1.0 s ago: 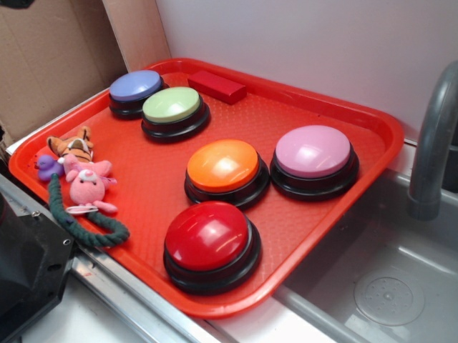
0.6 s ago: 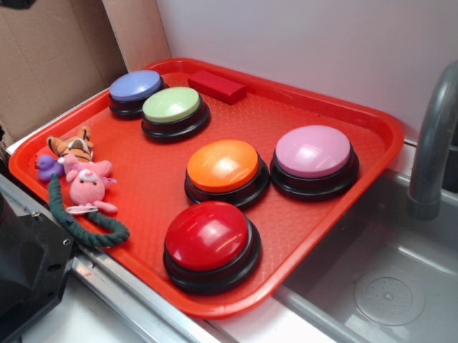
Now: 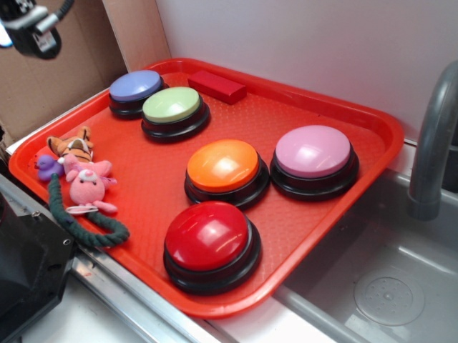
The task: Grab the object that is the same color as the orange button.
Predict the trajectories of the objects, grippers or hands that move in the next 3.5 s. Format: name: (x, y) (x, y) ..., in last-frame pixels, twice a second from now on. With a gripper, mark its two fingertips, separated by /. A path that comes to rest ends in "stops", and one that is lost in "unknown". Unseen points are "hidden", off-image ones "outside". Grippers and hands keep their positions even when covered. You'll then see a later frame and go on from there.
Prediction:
orange tiger plush toy: (73, 148) (73, 148) (75, 148) (79, 149) (84, 149) (63, 151) (58, 128) (54, 104)
robot's right gripper: (13, 47)/(49, 56) (24, 91)/(56, 100) (44, 123)/(75, 135) (55, 141)/(86, 153) (65, 147)/(94, 157) (69, 158)/(88, 164) (67, 157)/(85, 162) (62, 115)/(80, 121)

